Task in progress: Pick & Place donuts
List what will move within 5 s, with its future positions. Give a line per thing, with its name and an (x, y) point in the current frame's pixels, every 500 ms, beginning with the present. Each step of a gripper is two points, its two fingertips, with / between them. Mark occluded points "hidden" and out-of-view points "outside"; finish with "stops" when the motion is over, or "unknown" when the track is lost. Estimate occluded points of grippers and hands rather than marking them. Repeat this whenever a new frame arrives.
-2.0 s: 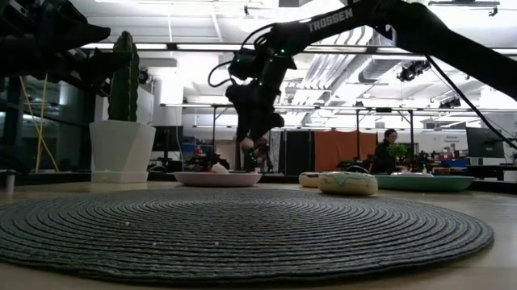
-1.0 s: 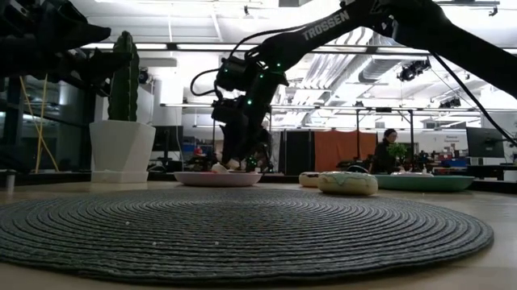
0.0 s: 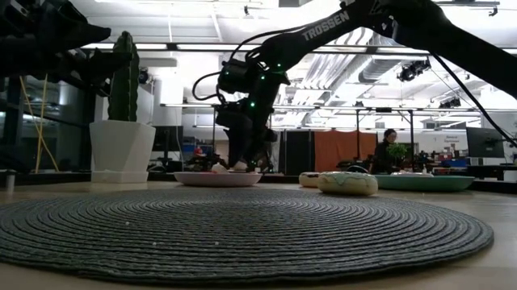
robot's right gripper: (231, 164)/(241, 166) (229, 164)/(241, 165) (230, 154)/(243, 154) (245, 130)/(258, 132) (283, 115)/(295, 119) (295, 103)/(309, 107) (302, 61)/(319, 69) (330, 23)/(348, 38) (410, 71)/(436, 86) (388, 128)/(416, 154) (375, 148)/(401, 174)

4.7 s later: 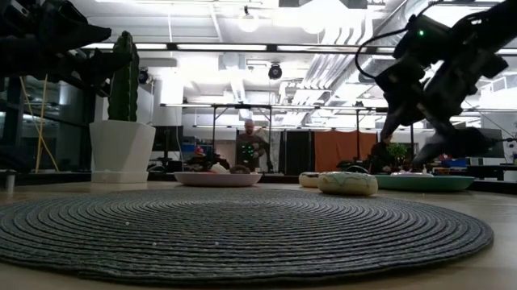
light blue iced donut: (348, 184) (348, 184) (348, 184) (348, 184) (347, 184) (346, 184) (345, 184) (346, 183) (345, 182) (342, 180) (334, 172)
robot's right gripper: (383, 137)/(410, 165) (370, 157)/(396, 183) (356, 165)/(380, 192) (354, 165)/(377, 193) (344, 169)/(367, 195) (352, 182)/(379, 204) (353, 182)/(375, 199) (355, 183)/(372, 196) (350, 179)/(364, 191) (349, 179)/(361, 189) (343, 173)/(354, 184)

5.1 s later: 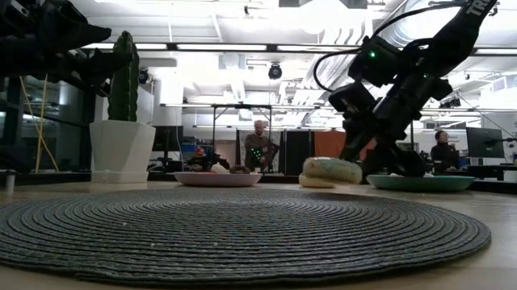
light blue iced donut: (332, 171) (328, 149) (348, 139) (384, 154) (396, 159) (395, 163) (391, 168) stops
robot's right gripper: (338, 168)/(349, 179) (329, 143)/(339, 155) (352, 137)/(362, 146) (392, 151)/(404, 157) (400, 151)/(412, 155) (401, 163)/(413, 167) (393, 164)/(407, 168) (389, 158)/(409, 164) (360, 101)/(375, 108) (326, 122)/(339, 130) (319, 134)/(318, 137)

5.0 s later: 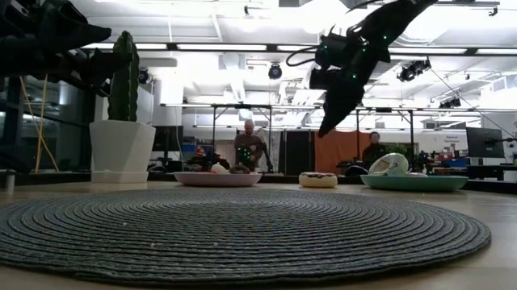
robot's right gripper: (319, 134)/(318, 137) (328, 154)/(325, 152) (329, 160)/(325, 157) (324, 164)/(321, 161) (314, 161)/(314, 159) (315, 174)/(316, 172) (316, 180)/(317, 179) (315, 179)/(316, 179) (318, 180)/(319, 178) (318, 187)/(320, 185) (319, 189)/(321, 187)

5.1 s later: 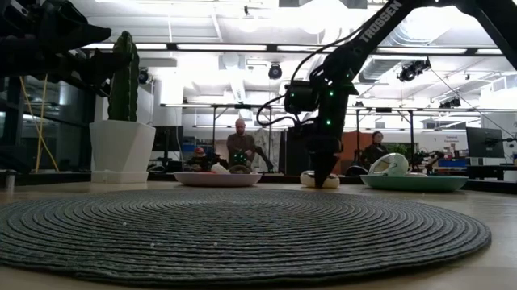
chocolate drizzled donut: (320, 180) (327, 162) (361, 139) (397, 116) (423, 133) (438, 159) (435, 161) (435, 169) stops
robot's right gripper: (319, 188)/(321, 187) (324, 165)/(326, 165) (354, 142)/(360, 142) (389, 120)/(395, 120) (415, 136)/(422, 135) (423, 161)/(431, 161) (426, 164)/(434, 164) (420, 168)/(433, 167) (417, 167)/(434, 168) (409, 146)/(425, 147) (383, 87)/(395, 96)

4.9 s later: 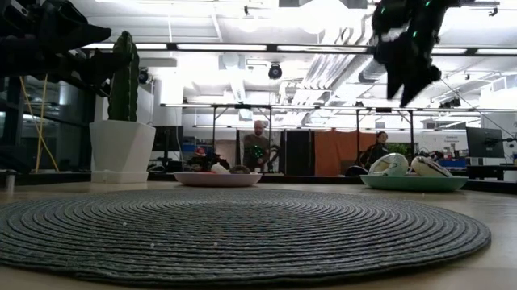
robot's right gripper: (388, 102)/(401, 108) (399, 11)/(405, 28) outside outside outside outside (414, 1)/(414, 1) (406, 20)/(406, 20) (410, 34)/(410, 34) (409, 50)/(409, 50) (405, 73)/(405, 73)

